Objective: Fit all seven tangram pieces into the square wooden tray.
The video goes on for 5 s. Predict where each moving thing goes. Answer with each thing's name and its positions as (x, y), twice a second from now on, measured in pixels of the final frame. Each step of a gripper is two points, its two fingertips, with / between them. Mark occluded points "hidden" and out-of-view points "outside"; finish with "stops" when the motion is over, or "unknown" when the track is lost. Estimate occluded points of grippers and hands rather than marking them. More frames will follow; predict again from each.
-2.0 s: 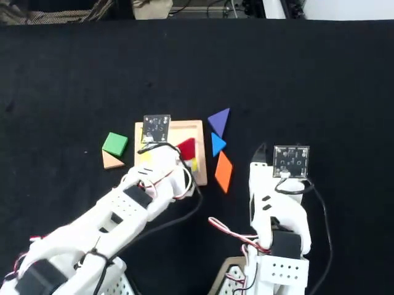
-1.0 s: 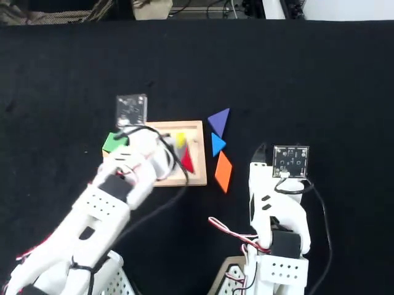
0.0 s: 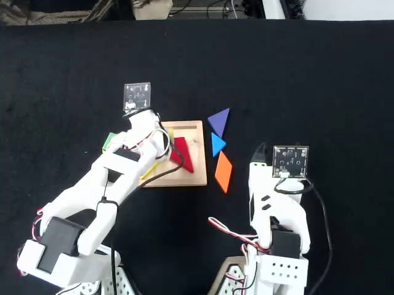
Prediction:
red triangle: (175, 152) (180, 158) (181, 159) (181, 159) (178, 161) (171, 170) stops
left gripper: (155, 137)/(171, 132) (163, 148)/(179, 148) (166, 152)/(185, 154) (161, 144)/(177, 142) (164, 149)/(180, 150) (167, 162)/(183, 165) (123, 134)/(138, 128) (92, 120)/(107, 107) stops
right gripper: (264, 143)/(298, 144) (264, 143)/(298, 144) (264, 143)/(298, 144) (264, 143)/(298, 144) (264, 143)/(298, 144) (264, 143)/(298, 144) (264, 143)/(298, 144) (249, 150)/(281, 148) (227, 158)/(256, 151) (225, 153)/(249, 149) (220, 159)/(242, 156)

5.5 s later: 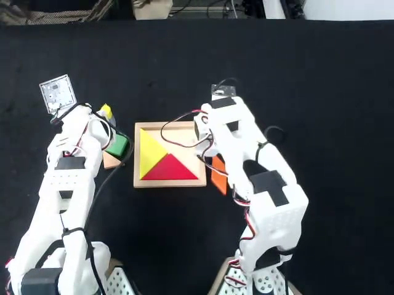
orange parallelogram: (220, 174) (223, 175) (224, 175) (226, 176) (229, 177) (231, 177) (229, 177) (227, 176) (225, 178) (219, 187) (218, 189)
right gripper: (215, 165)/(236, 162) (222, 168)/(240, 164) (219, 169)/(237, 167) (220, 170)/(238, 167) (222, 172)/(239, 167) (224, 172)/(240, 167) (222, 170)/(239, 166) (221, 169)/(237, 165) (220, 166)/(236, 163) (223, 162)/(239, 157) (217, 183)/(233, 175)

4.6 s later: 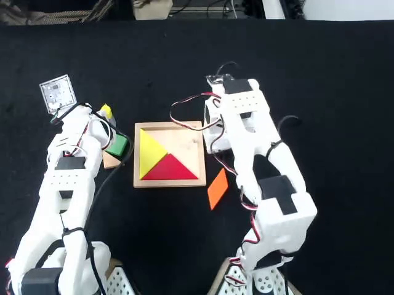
orange parallelogram: (218, 189) (218, 189) hidden (223, 187) (224, 184) (225, 178) (225, 178) (225, 177) (224, 176) (220, 168) (208, 155)
left gripper: (92, 120)/(106, 107) (92, 120)/(106, 107) (92, 120)/(106, 107) (92, 120)/(106, 107) (92, 120)/(106, 107) (92, 120)/(106, 107) (92, 120)/(106, 106) (92, 120)/(106, 106) (92, 120)/(106, 106) (91, 120)/(105, 106) (85, 119)/(98, 105)
right gripper: (223, 161)/(240, 156) (215, 188)/(231, 179) (211, 195)/(226, 183) (214, 195)/(227, 182) (220, 185)/(235, 173) (223, 171)/(242, 160) (221, 173)/(239, 162) (217, 174)/(234, 166) (217, 173)/(231, 166) (213, 165)/(226, 159) (201, 151)/(215, 146)

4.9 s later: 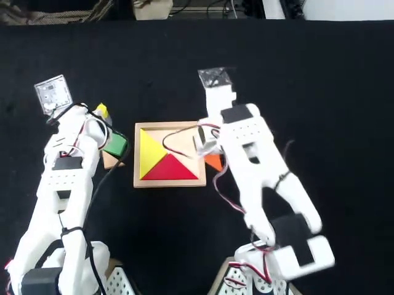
orange parallelogram: (213, 155) (189, 156) (191, 159) stops
purple triangle: hidden hidden hidden hidden hidden hidden hidden (219, 121) (219, 121) (219, 122) (225, 127)
left gripper: (89, 119)/(102, 106) (69, 118)/(82, 102) (69, 118)/(82, 102) (70, 118)/(83, 102) (71, 119)/(83, 103) (71, 119)/(84, 104) (71, 119)/(84, 104) (78, 121)/(90, 108) (86, 122)/(98, 111) stops
right gripper: (206, 151)/(219, 146) (182, 151)/(196, 147) (183, 153)/(198, 150) (189, 136)/(203, 132) (188, 140)/(202, 134) (187, 143)/(200, 136) (208, 125)/(222, 119) (243, 117)/(256, 110) (245, 112)/(257, 104) (231, 114)/(243, 106) (241, 124)/(252, 114)

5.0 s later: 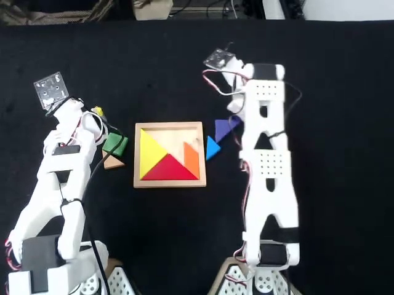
purple triangle: (225, 127) (225, 128) (225, 128) (223, 128) (222, 128) (223, 127) (229, 127) (232, 124) (232, 123) (232, 122) hidden
right gripper: (241, 124)/(252, 114) (258, 129)/(268, 117) (236, 131)/(244, 118) (230, 132)/(231, 117) (225, 133)/(227, 118) (230, 130)/(236, 116) (239, 129)/(249, 117) (241, 128)/(251, 115) (232, 128)/(243, 114) (228, 128)/(239, 113) (226, 128)/(237, 113)

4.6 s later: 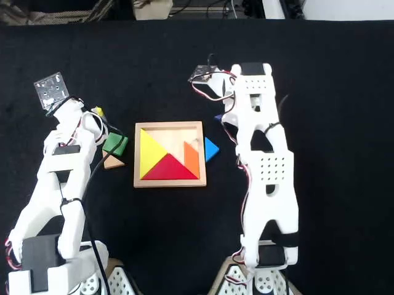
purple triangle: (231, 122) hidden hidden hidden (231, 123) (230, 123) (228, 117) (212, 122) (193, 132) (188, 133) (187, 133)
right gripper: (228, 128)/(238, 113) (226, 128)/(236, 113) (224, 128)/(235, 114) (223, 127)/(234, 112) (225, 128)/(235, 114) (226, 127)/(235, 114) (225, 121)/(235, 109) (208, 125)/(219, 113) (189, 134)/(199, 123) (183, 136)/(194, 125) (182, 135)/(193, 124)

